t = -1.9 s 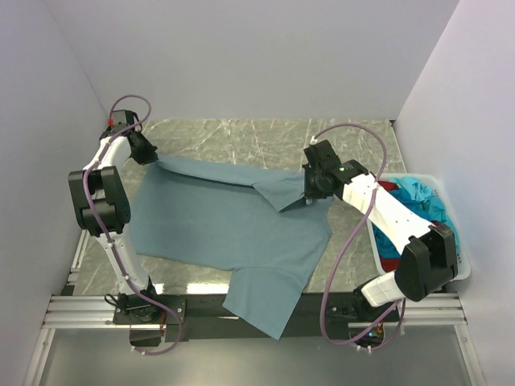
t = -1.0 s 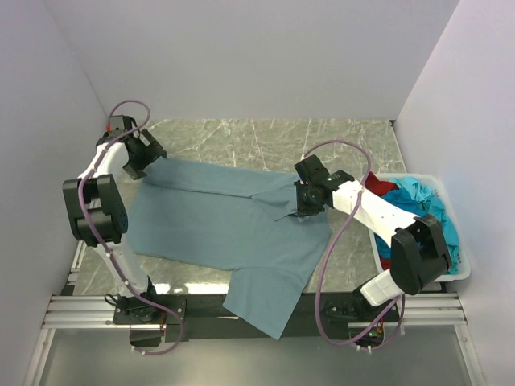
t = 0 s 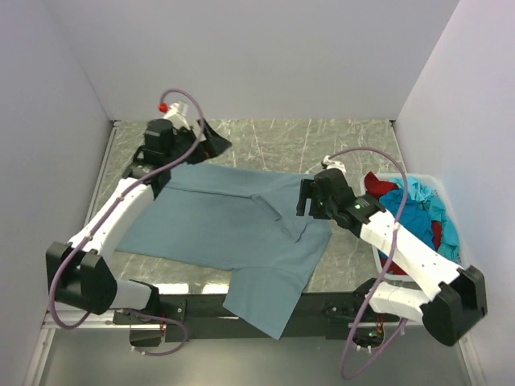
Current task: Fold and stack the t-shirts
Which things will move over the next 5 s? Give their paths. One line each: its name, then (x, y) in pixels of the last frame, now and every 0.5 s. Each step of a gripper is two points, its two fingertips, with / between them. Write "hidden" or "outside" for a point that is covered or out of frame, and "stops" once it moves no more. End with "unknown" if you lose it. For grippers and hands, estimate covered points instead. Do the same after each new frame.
robot's left gripper: (210, 150)/(230, 144) (255, 206)/(278, 204) (258, 214)/(280, 213) (262, 218)/(283, 218) (265, 215)/(276, 215) (266, 217)/(275, 217) (272, 218)/(276, 218) (274, 218)/(274, 218) (268, 218)/(268, 218) (260, 220)/(260, 220) (251, 219)/(251, 219)
robot's right gripper: (298, 207)/(322, 209) (312, 210)/(336, 217) (313, 212)/(337, 218) stops

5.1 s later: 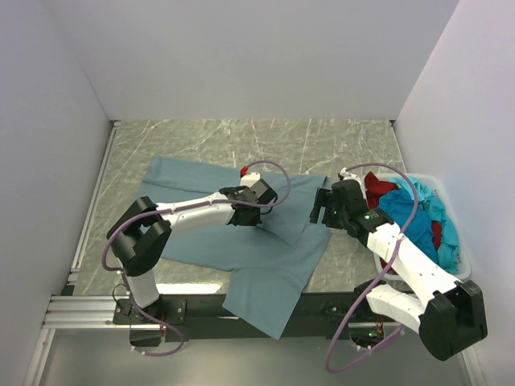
grey-blue t-shirt: (233, 229) (233, 229) (233, 229) (233, 229) (234, 228) (241, 222) (245, 217) stops
robot's left gripper: (249, 220)/(250, 220) (229, 217)/(257, 214) (188, 212)/(214, 200) (162, 211)/(183, 194) (158, 212)/(176, 194) (161, 189)/(177, 172) (155, 181)/(171, 163) (139, 226)/(151, 201) (141, 262)/(148, 234) (139, 260)/(142, 248) (139, 253)/(139, 253)
robot's right gripper: (312, 215)/(335, 220) (309, 215)/(333, 220) (297, 221)/(321, 222) (282, 222)/(306, 224) (291, 209)/(314, 214) (294, 184)/(315, 189) (295, 161)/(317, 165) (301, 171)/(325, 176) (301, 189)/(325, 195) (301, 188)/(325, 193) (301, 192)/(325, 196)

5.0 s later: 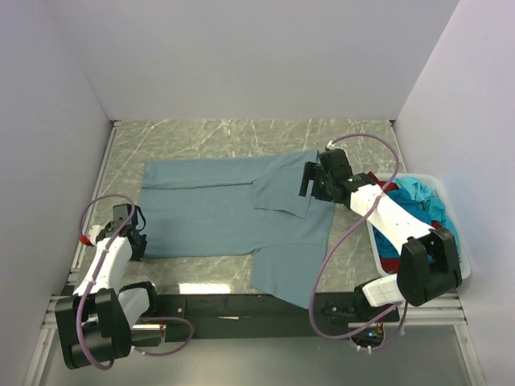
grey-blue t-shirt: (245, 217) (245, 217) (245, 217) (245, 217) (245, 216) (239, 207) (236, 198) (235, 193) stops
robot's left gripper: (139, 253)/(139, 253) (137, 246)/(137, 246) (138, 244)/(138, 244) (139, 241)/(139, 241) (139, 241)/(139, 241) (139, 235)/(139, 235) (138, 218)/(138, 218) (139, 206)/(139, 206) (135, 209)/(145, 185) (137, 196)/(147, 173) (145, 164)/(158, 142)
robot's right gripper: (301, 192)/(325, 196) (272, 259)/(294, 247) (282, 309)/(298, 291) (291, 309)/(301, 297) (295, 299)/(296, 298) (291, 241)/(291, 241) (293, 196)/(293, 196) (291, 172)/(291, 172) (286, 159)/(286, 159) (276, 145)/(296, 144) (285, 170)/(308, 172)

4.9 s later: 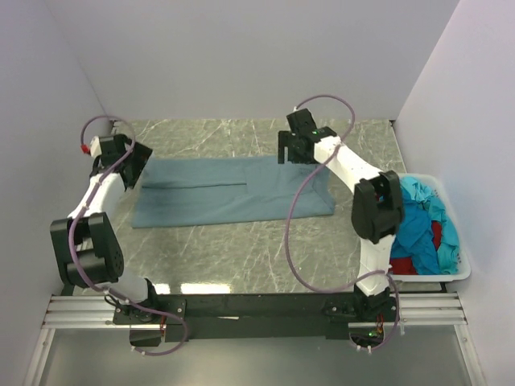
grey-blue t-shirt: (233, 190) (233, 190) (234, 195) (244, 215) (245, 216) (245, 216) (247, 212) (259, 201) stops
robot's left gripper: (138, 176)/(150, 153) (176, 162)/(190, 145) (186, 205)/(202, 188) (216, 251)/(229, 231) (207, 231)/(226, 214) (227, 235)/(250, 230) (237, 235)/(258, 232) (256, 222)/(276, 215) (237, 219)/(258, 213) (212, 269)/(231, 259) (216, 274)/(222, 270)
robot's right gripper: (283, 162)/(305, 162) (286, 202)/(308, 207) (274, 176)/(295, 178) (268, 158)/(288, 155) (272, 151)/(295, 150) (253, 213)/(276, 212) (252, 195)/(274, 196) (260, 169)/(281, 169) (281, 174)/(305, 177) (288, 243)/(312, 246) (293, 252)/(316, 257)

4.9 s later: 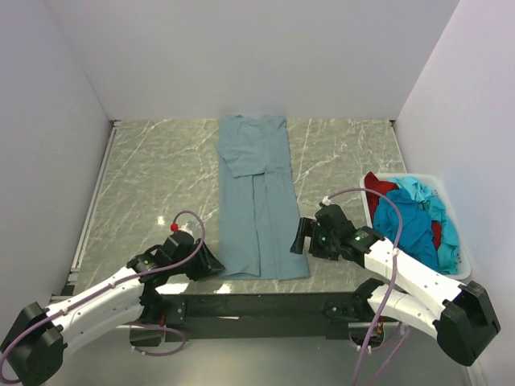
grey-blue t-shirt: (260, 200) (260, 200) (260, 200) (260, 200) (258, 192) (257, 179) (257, 173) stops
robot's left gripper: (216, 272)/(223, 267) (221, 275)/(222, 274) (221, 274)/(221, 274) (222, 274)/(222, 274) (234, 250)/(234, 250) (229, 210)/(229, 210) (228, 183)/(228, 183) (228, 174)/(228, 174) (229, 170)/(229, 170) (227, 173)/(227, 173) (217, 176)/(234, 166)
robot's right gripper: (291, 249)/(315, 254) (295, 262)/(317, 268) (295, 269)/(308, 272) (299, 274)/(300, 274) (295, 246)/(295, 247) (291, 208)/(291, 208) (290, 187)/(291, 187) (287, 174)/(288, 174) (290, 172)/(290, 172) (288, 171)/(289, 171) (284, 167)/(303, 174)

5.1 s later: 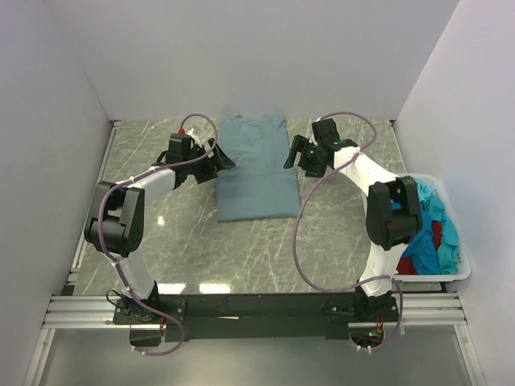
grey-blue t-shirt: (257, 170) (257, 170) (257, 170) (257, 170) (257, 169) (259, 192) (261, 212) (262, 196) (261, 191) (260, 185) (258, 182)
robot's left gripper: (217, 175)/(235, 165) (212, 203)/(229, 193) (215, 220)/(225, 213) (221, 217)/(222, 217) (224, 216)/(224, 215) (217, 241)/(217, 241) (212, 255)/(212, 255) (213, 221)/(213, 221) (215, 185)/(215, 184) (217, 161)/(217, 161) (224, 145)/(224, 145)
robot's right gripper: (285, 167)/(304, 174) (289, 198)/(309, 204) (291, 205)/(306, 211) (294, 212)/(302, 215) (295, 214)/(295, 214) (298, 243)/(298, 243) (302, 266)/(302, 266) (306, 228)/(306, 228) (307, 194)/(307, 194) (305, 175)/(305, 175) (301, 163)/(301, 163)

